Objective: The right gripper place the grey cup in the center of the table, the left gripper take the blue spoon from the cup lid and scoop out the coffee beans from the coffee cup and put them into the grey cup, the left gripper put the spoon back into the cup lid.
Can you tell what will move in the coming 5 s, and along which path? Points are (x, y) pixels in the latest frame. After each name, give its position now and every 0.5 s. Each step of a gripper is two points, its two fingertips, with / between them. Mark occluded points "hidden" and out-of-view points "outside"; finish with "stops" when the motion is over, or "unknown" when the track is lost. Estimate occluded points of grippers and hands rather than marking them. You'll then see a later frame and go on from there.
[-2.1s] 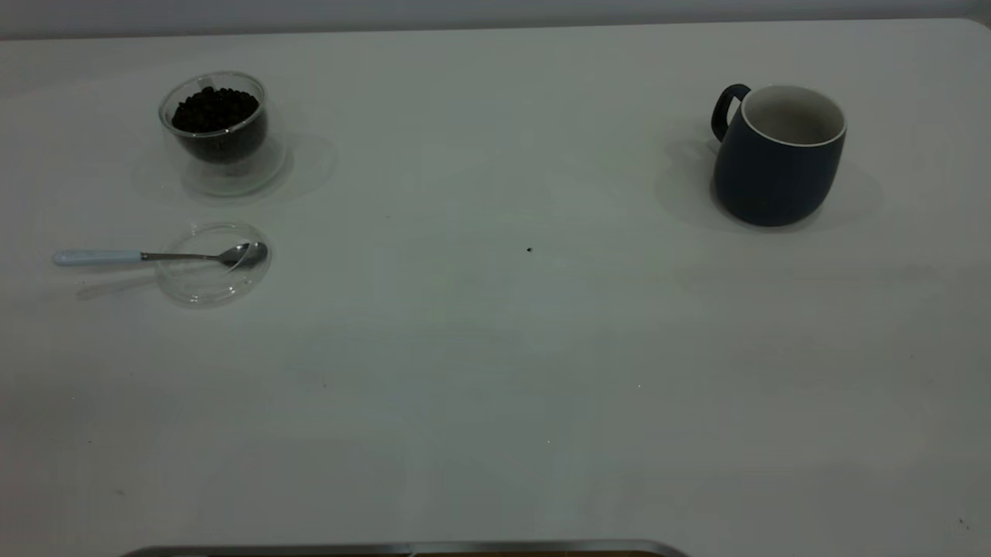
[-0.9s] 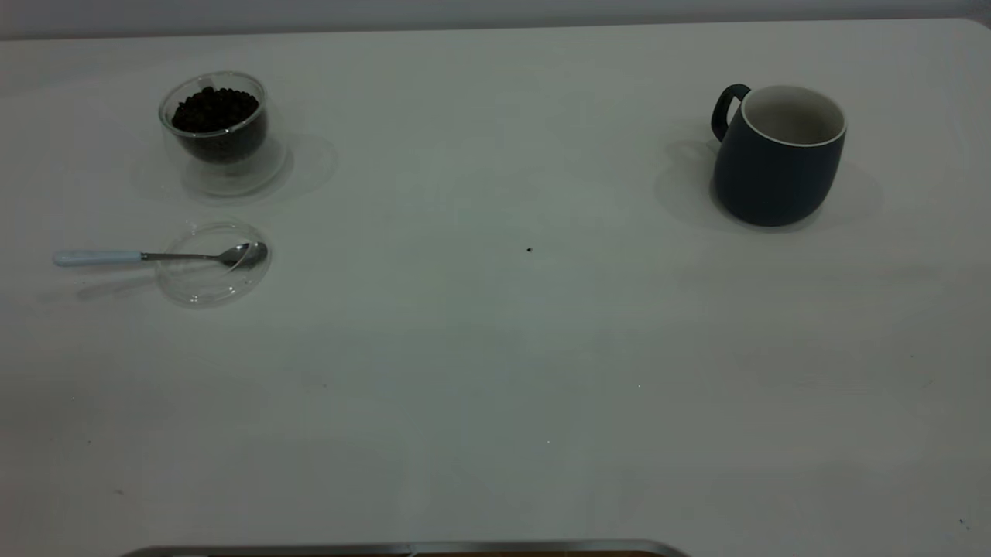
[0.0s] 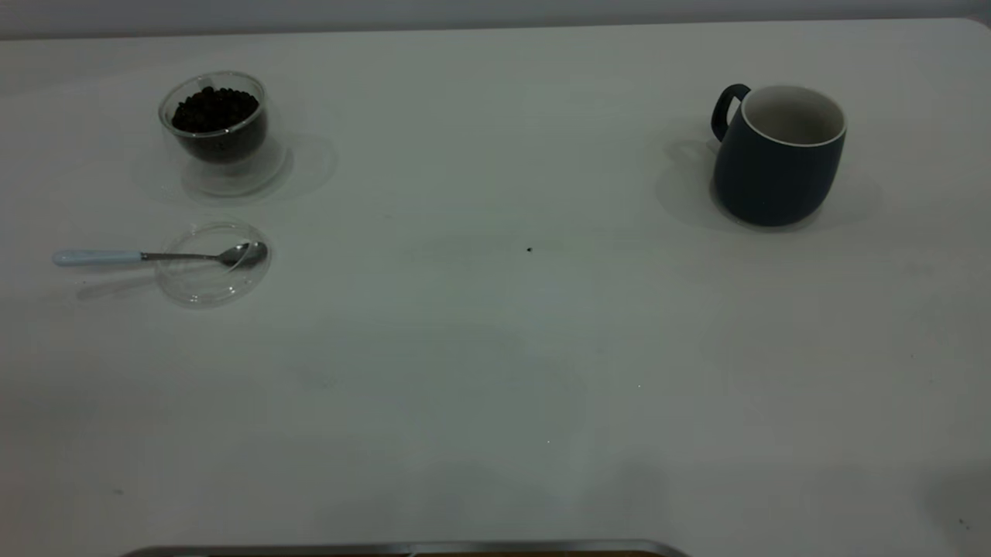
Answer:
dark grey mug: (779, 155) (779, 155) (779, 155) (735, 159) (662, 166) (589, 173) (520, 173) stops
robot's right gripper: outside outside (935, 121)/(949, 61) (882, 157)/(882, 94) (767, 154)/(761, 90) (655, 175)/(646, 111) (539, 149)/(549, 83) outside outside outside outside

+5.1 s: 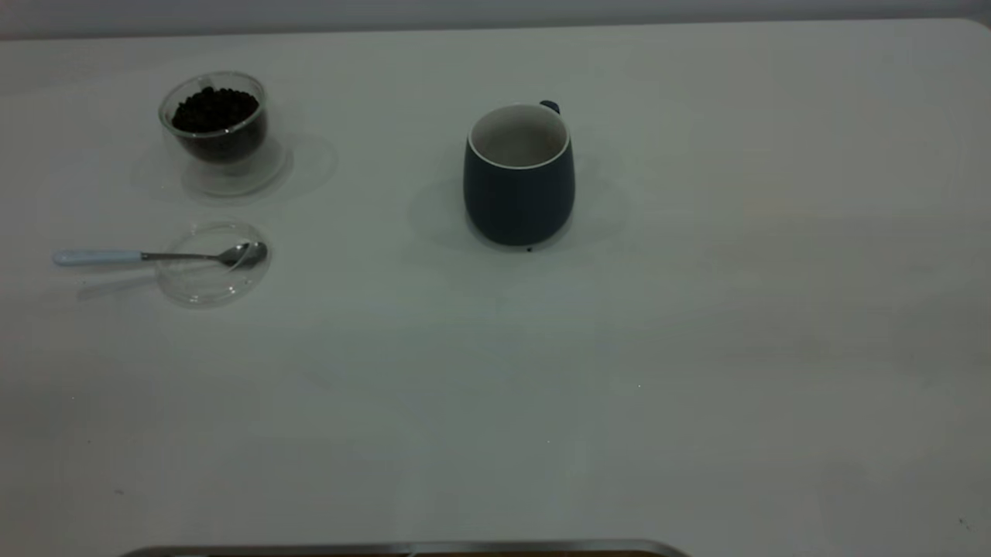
robot's left gripper: outside outside outside outside outside outside outside outside outside/(5, 29) outside/(14, 150) outside/(7, 193)

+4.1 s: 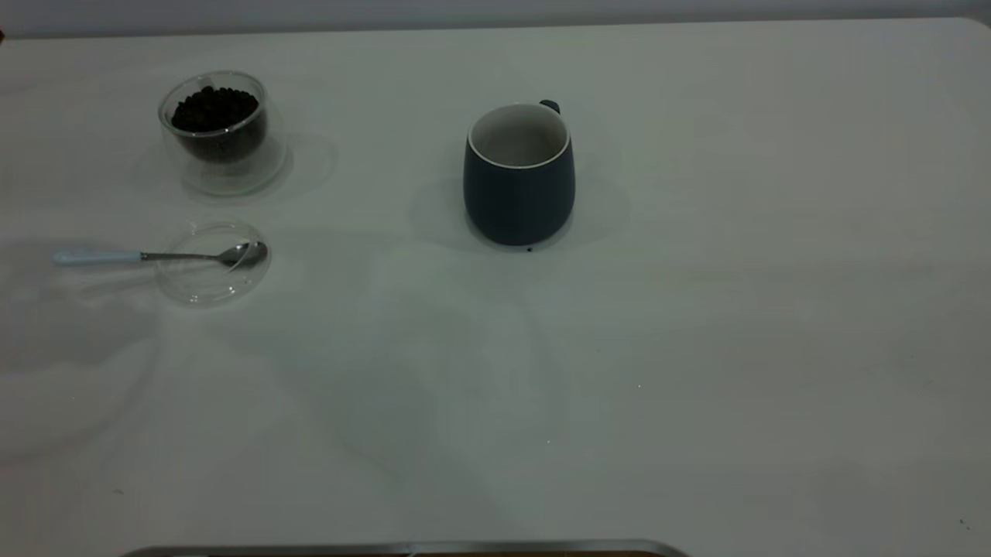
blue-handled spoon: (161, 255) (161, 255) (161, 255) (161, 255) (161, 255) (163, 253) (166, 249) (148, 208) (104, 118) (60, 28) (96, 59)
robot's left gripper: outside/(5, 38) outside/(26, 176) outside (33, 246)/(53, 211) (68, 264)/(82, 227) (100, 259)/(112, 223) (114, 256)/(121, 233) (111, 242)/(113, 234) (44, 190)/(47, 182) outside (83, 37)/(92, 35)

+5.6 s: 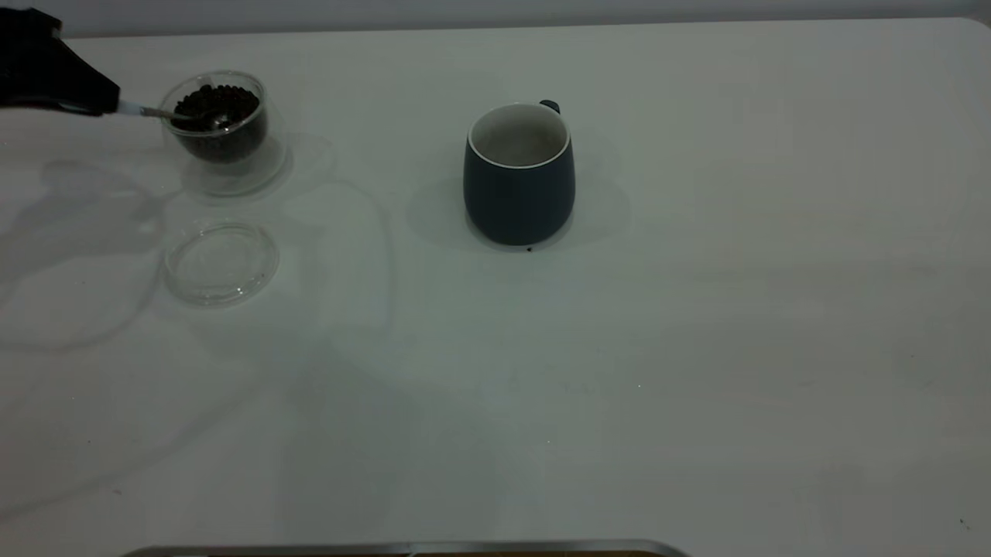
blue-handled spoon: (149, 111) (133, 114) (118, 116) (134, 125) (130, 116) (134, 117) (137, 117) (141, 118) (144, 115) (150, 110) (179, 97)
robot's left gripper: (116, 96)/(124, 93) (121, 104)/(128, 97) (72, 104)/(78, 95) (98, 121)/(103, 111) (86, 110)/(90, 99) (73, 113)/(76, 102) (87, 126)/(90, 114) (101, 122)/(102, 110) (103, 121)/(104, 109) (110, 115)/(110, 103) (110, 99)/(109, 86)

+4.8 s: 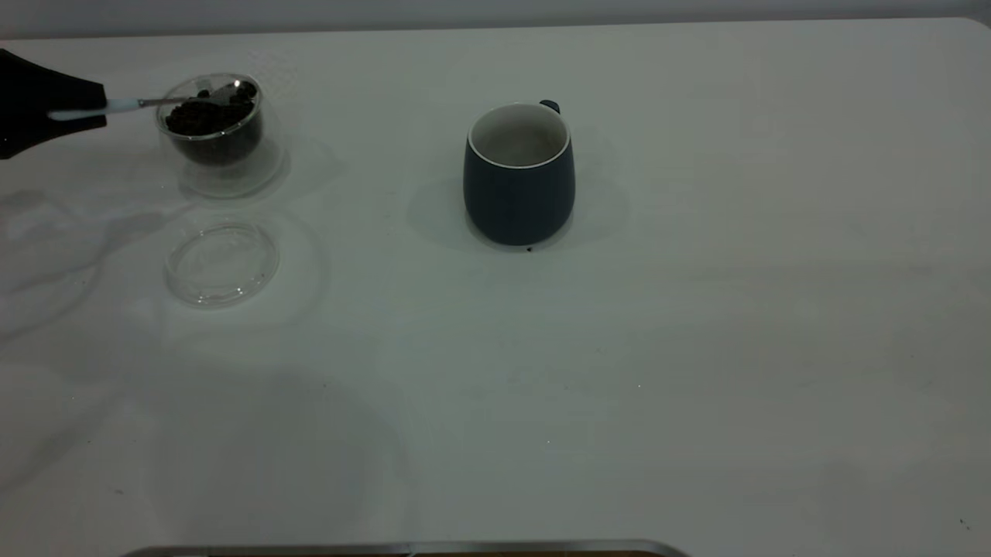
blue-handled spoon: (153, 102) (218, 91) (283, 79) (382, 104) (432, 107) (437, 94) (441, 85) (345, 99) (226, 154) (148, 187) (134, 217)
robot's left gripper: (110, 108)/(110, 95) (136, 97)/(136, 84) (244, 88)/(245, 75) (342, 109)/(345, 97) (392, 108)/(396, 98) (394, 96)/(398, 94) (393, 88)/(396, 82) (299, 105)/(300, 94) (170, 136)/(171, 125) (59, 172)/(61, 160) (71, 229)/(72, 217)

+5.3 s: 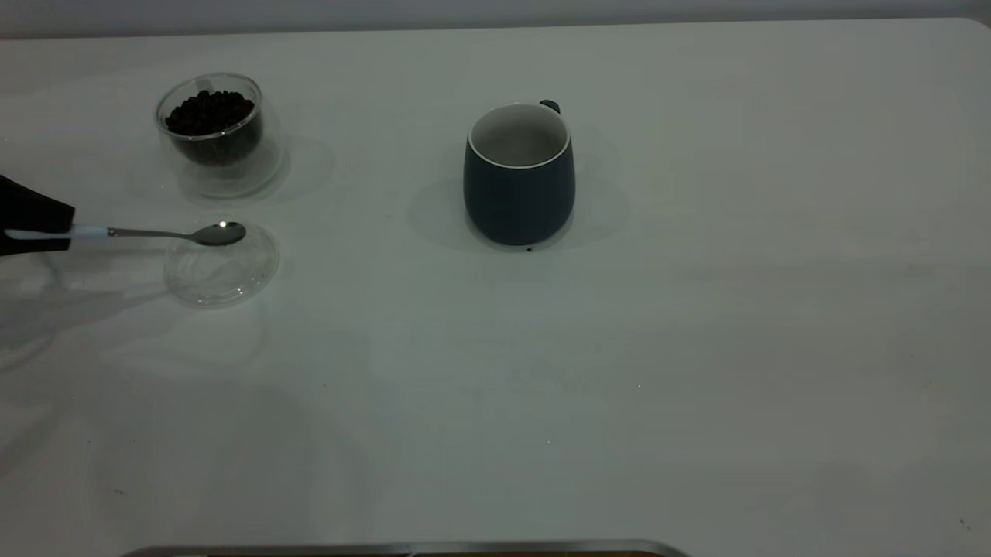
blue-handled spoon: (127, 234) (107, 238) (126, 243) (174, 250) (176, 254) stops
robot's left gripper: (73, 233)/(74, 221) (51, 239)/(53, 227) (79, 241)/(82, 230) (127, 241)/(131, 231) (120, 257)/(135, 222) (59, 268)/(91, 230) outside outside outside outside outside

